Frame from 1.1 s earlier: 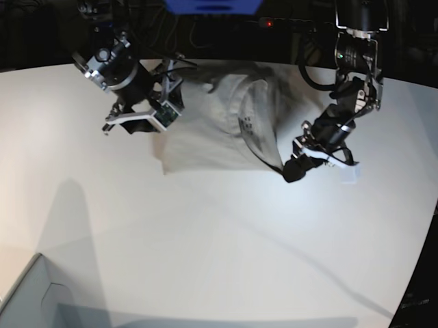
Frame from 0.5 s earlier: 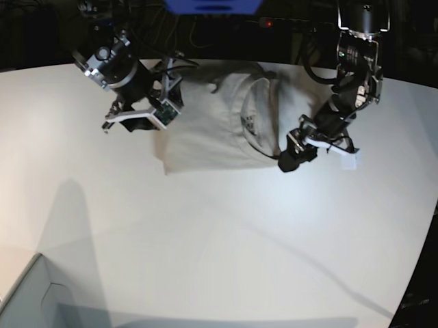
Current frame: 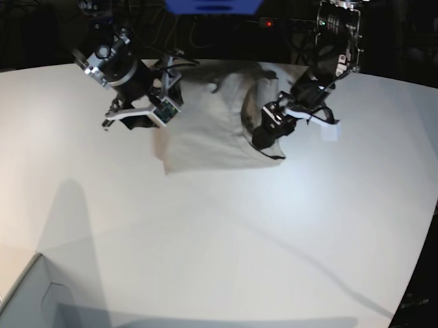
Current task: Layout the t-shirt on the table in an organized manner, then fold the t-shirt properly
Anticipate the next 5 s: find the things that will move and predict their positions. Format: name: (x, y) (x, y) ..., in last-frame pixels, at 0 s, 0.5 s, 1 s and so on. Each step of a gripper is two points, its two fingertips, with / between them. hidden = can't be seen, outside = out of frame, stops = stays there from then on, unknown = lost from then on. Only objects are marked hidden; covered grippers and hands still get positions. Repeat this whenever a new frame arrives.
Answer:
grey t-shirt: (219, 119) (214, 121) (212, 124) (208, 125) (190, 126) (182, 131) (183, 134) stops
robot's left gripper: (281, 128)/(260, 142) (253, 133)/(250, 134) (262, 143)/(259, 144) (245, 158)/(241, 156) (189, 170)/(187, 166) (181, 175)/(176, 164) (189, 216)/(171, 186) (307, 251)/(276, 234) (404, 158)/(373, 158) (408, 145)/(379, 146) (407, 153)/(378, 154)
robot's right gripper: (178, 104)/(159, 123) (178, 102)/(159, 121) (180, 104)/(161, 123) (147, 118)/(126, 134) (102, 126)/(80, 138) (102, 126)/(79, 138) (105, 127)/(83, 138) (152, 142)/(151, 142) (217, 144)/(216, 145) (179, 177)/(179, 177) (176, 142)/(175, 142)

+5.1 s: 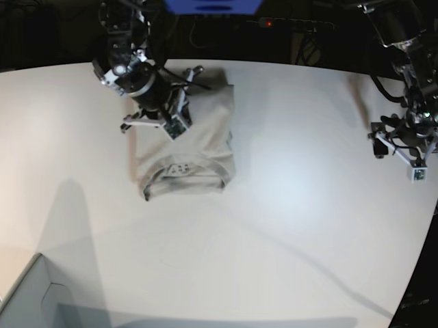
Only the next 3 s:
robot's left gripper: (408, 152)/(379, 153) (407, 135)/(377, 136) (377, 92)/(377, 92) (347, 39)/(346, 39) (337, 25)/(337, 25) (301, 16)/(301, 16) (292, 24)/(292, 24)
robot's right gripper: (187, 125)/(186, 126) (177, 120)/(176, 120) (131, 86)/(130, 86) (117, 90)/(116, 91) (120, 79)/(119, 79) (111, 20)/(110, 20) (122, 12)/(121, 12)

